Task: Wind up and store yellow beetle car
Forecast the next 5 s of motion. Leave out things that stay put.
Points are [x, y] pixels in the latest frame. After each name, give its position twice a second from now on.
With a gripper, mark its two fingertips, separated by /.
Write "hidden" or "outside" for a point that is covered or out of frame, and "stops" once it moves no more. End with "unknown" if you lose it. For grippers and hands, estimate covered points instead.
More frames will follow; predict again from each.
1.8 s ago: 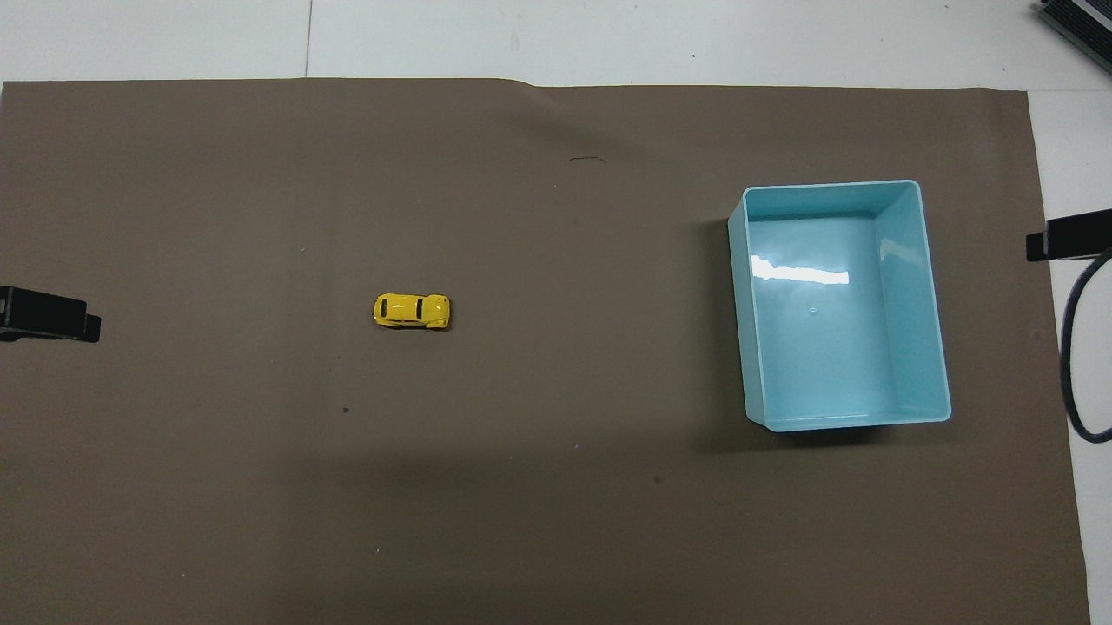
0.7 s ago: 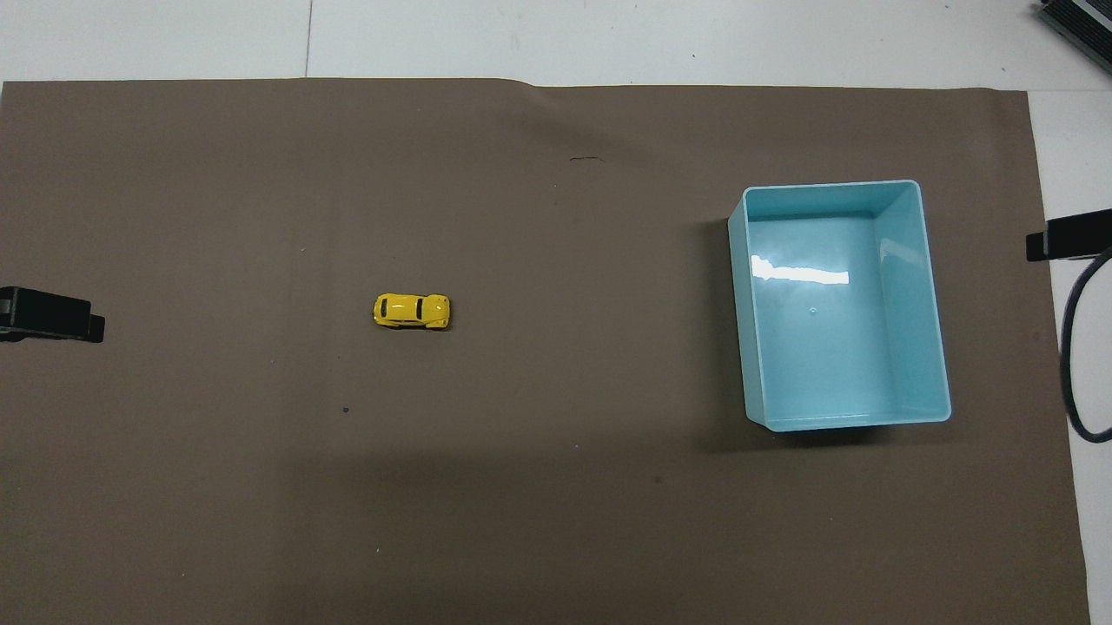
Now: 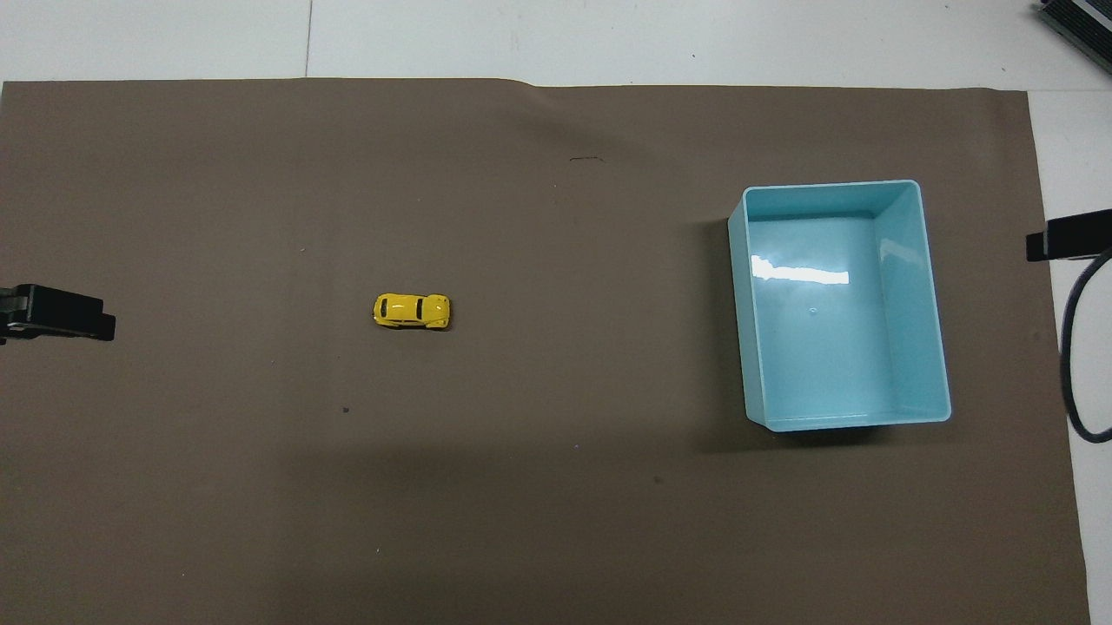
robot's left gripper: [99, 328]/outside [131, 322]/[35, 328] [158, 301]/[69, 325] [185, 270]/[122, 334] [211, 235]/[190, 317] [261, 232]/[260, 309] [339, 241]/[343, 310] [381, 251]/[386, 315] [390, 266]/[396, 328] [403, 275]/[409, 333] [408, 292]/[410, 318]

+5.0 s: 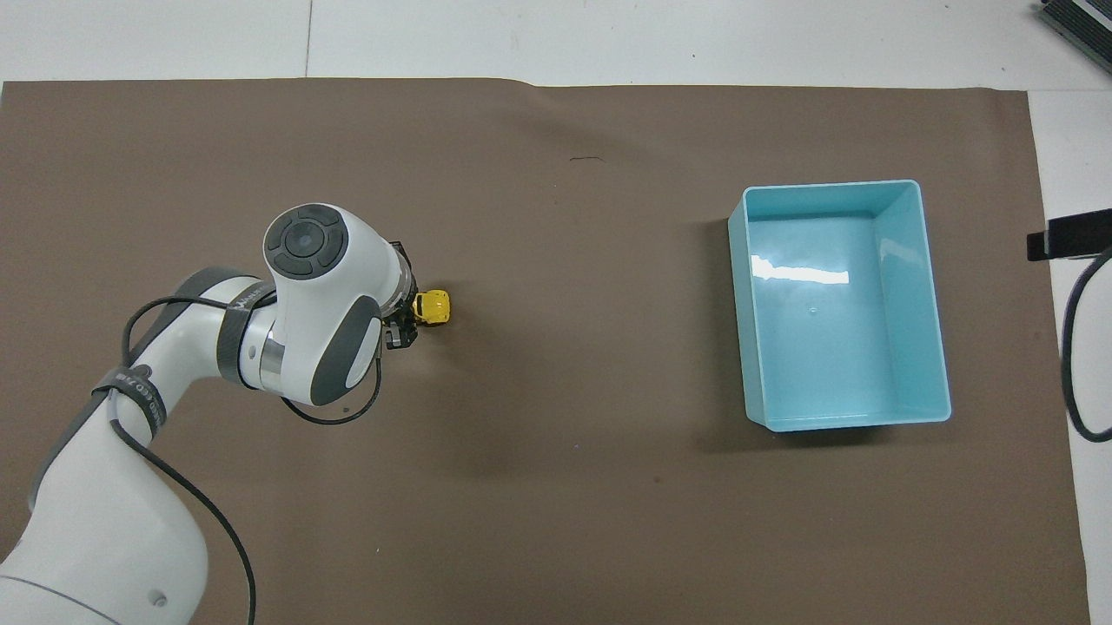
yellow beetle toy car: [412, 307] [386, 307] [360, 307] [333, 307] [417, 308] [582, 310] [683, 311] stops
robot's left gripper: [408, 292]/[410, 318] [399, 293]/[401, 319] [352, 291]/[354, 317] [325, 291]/[326, 319] [312, 271]/[312, 333] [303, 265]/[301, 329] [300, 258]/[297, 323] [279, 222]/[271, 291] [248, 176]/[225, 248] [243, 180]/[193, 240] [221, 222]/[143, 253]
robot's right gripper: outside/[1039, 247] outside/[1039, 247] outside/[1039, 247] outside/[1039, 247] outside/[1039, 247] outside/[1039, 247] outside/[1039, 247] outside/[1037, 247] outside/[1028, 249] outside/[1013, 275] [1076, 265]/[981, 307]

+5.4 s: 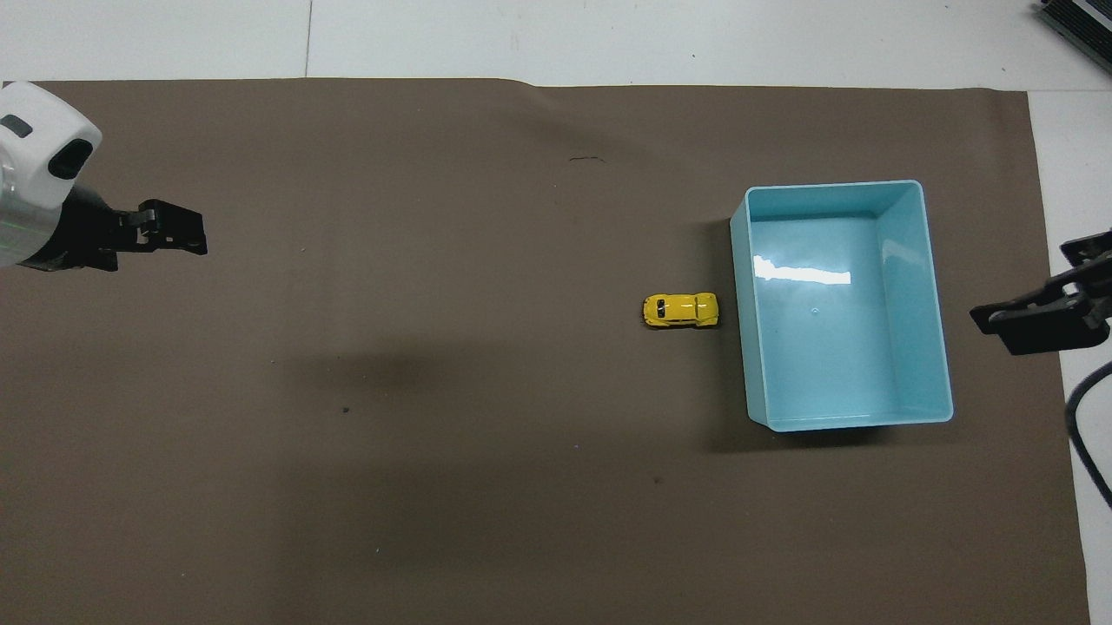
robot's left gripper: [193, 245]/[108, 260] [133, 273]/[40, 281] [103, 304]/[3, 312] [106, 315]/[3, 322] [99, 319]/outside [98, 329]/outside [81, 326]/outside [66, 312]/outside stops
robot's right gripper: [1069, 257]/[985, 318] [1014, 257]/[952, 342] [962, 249]/[922, 348] [905, 247]/[888, 352] [883, 254]/[884, 359] [823, 259]/[834, 355] [793, 258]/[808, 350] [765, 255]/[778, 341] [747, 254]/[759, 335] [731, 255]/[741, 330] [719, 255]/[728, 326]

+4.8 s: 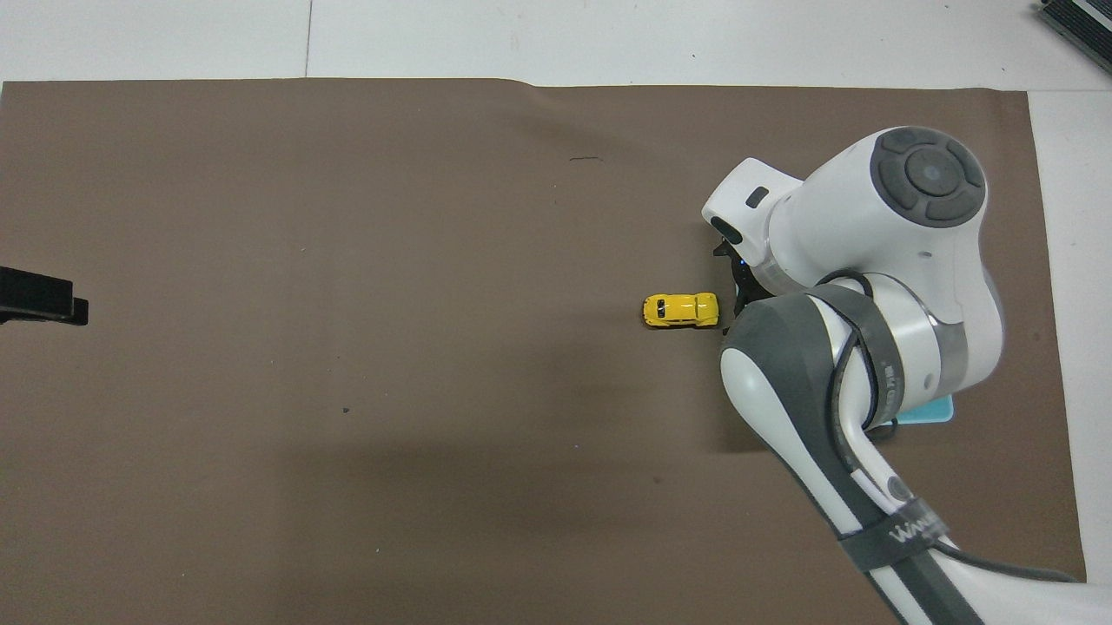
yellow beetle toy car: [681, 311] [681, 311] [681, 311] [681, 311] [681, 311] [681, 311] [681, 311] [681, 316] [678, 311] [675, 296] [685, 288]
robot's right gripper: [724, 256]/[733, 329] [713, 256]/[722, 325] [695, 262]/[704, 327] [685, 263]/[693, 326] [681, 271]/[689, 332] [674, 283]/[682, 342] [677, 288]/[683, 339] [676, 300]/[679, 328] [671, 293]/[675, 321] [671, 277]/[674, 307] [686, 271]/[689, 302]

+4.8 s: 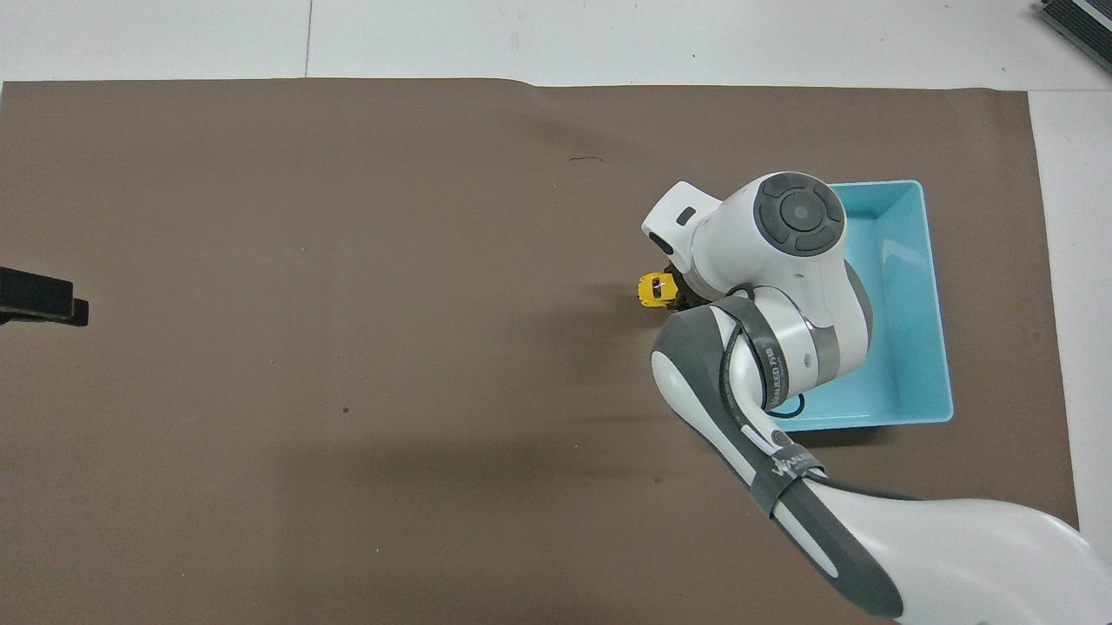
yellow beetle toy car: [679, 288] [698, 286] [758, 286] [807, 289] [832, 300] [849, 316] [849, 324] [846, 326] [835, 326] [829, 326] [825, 325]
robot's right gripper: [678, 272]/[682, 303] [718, 268]/[721, 300] [765, 268]/[770, 300] [808, 276]/[813, 308] [838, 292]/[843, 324] [843, 301]/[848, 333] [845, 311]/[850, 342] [839, 313]/[844, 343] [829, 313]/[833, 342] stops

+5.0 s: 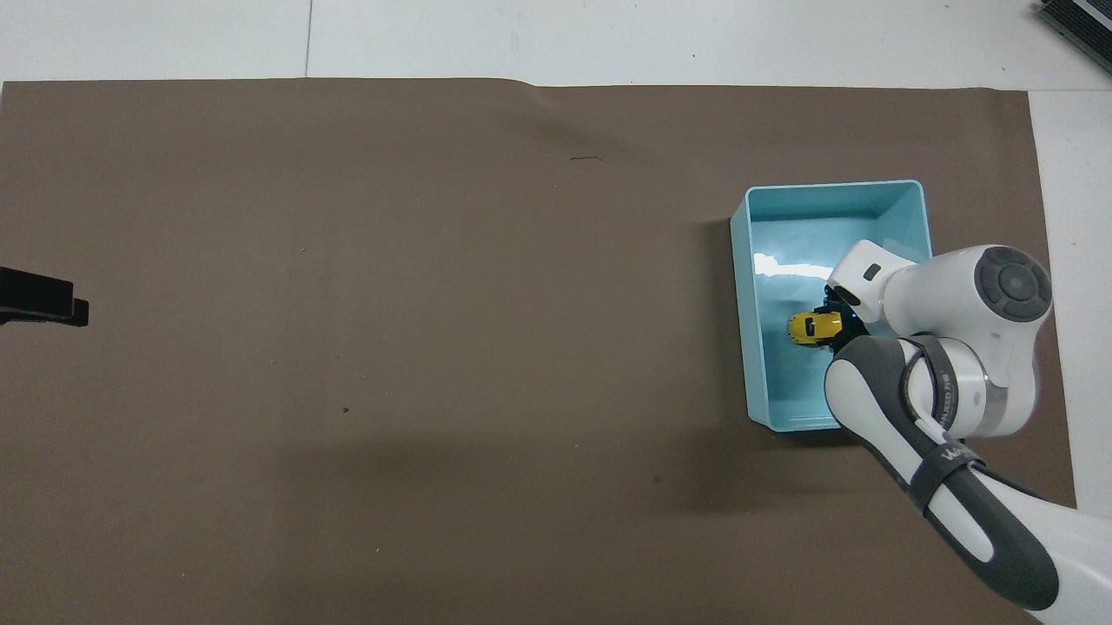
robot's right gripper: [821, 312]/[824, 340] [821, 311]/[825, 341] [823, 294]/[831, 353] [836, 285]/[846, 347] [840, 277]/[850, 341] [844, 265]/[852, 331] [851, 248]/[858, 315] [877, 234]/[880, 305] [916, 224]/[908, 304] [939, 231]/[921, 311] [976, 242]/[945, 322]

